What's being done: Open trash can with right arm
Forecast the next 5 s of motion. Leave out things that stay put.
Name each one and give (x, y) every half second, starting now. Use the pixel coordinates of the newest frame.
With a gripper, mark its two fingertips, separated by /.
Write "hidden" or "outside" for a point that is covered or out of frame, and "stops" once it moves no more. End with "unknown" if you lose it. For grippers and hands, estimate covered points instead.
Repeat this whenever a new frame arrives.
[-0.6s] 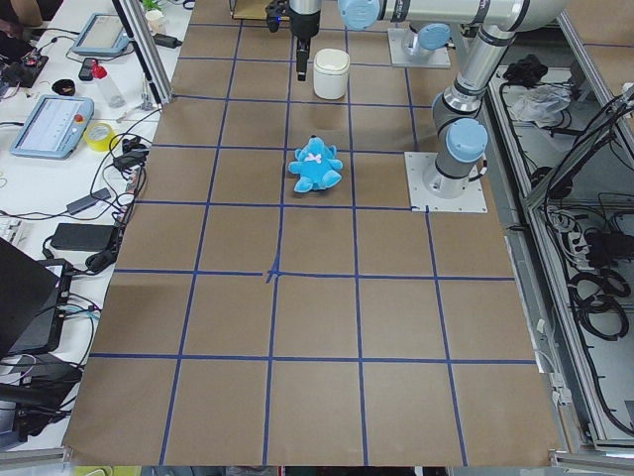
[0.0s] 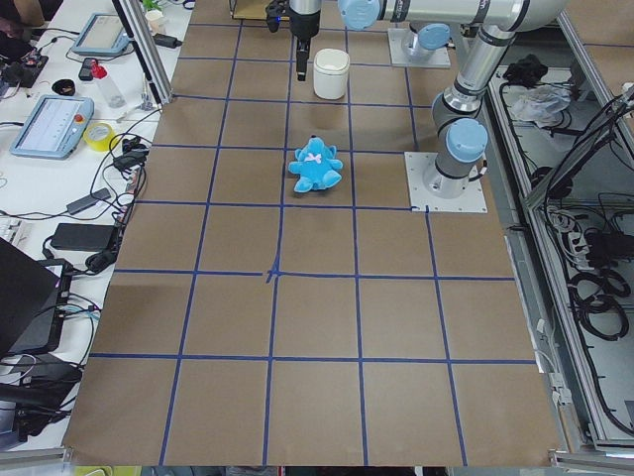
right gripper: outside outside outside outside outside (322, 26)/(324, 25) (326, 32)/(328, 31) (332, 40)/(334, 39) (334, 47)/(336, 46) stops

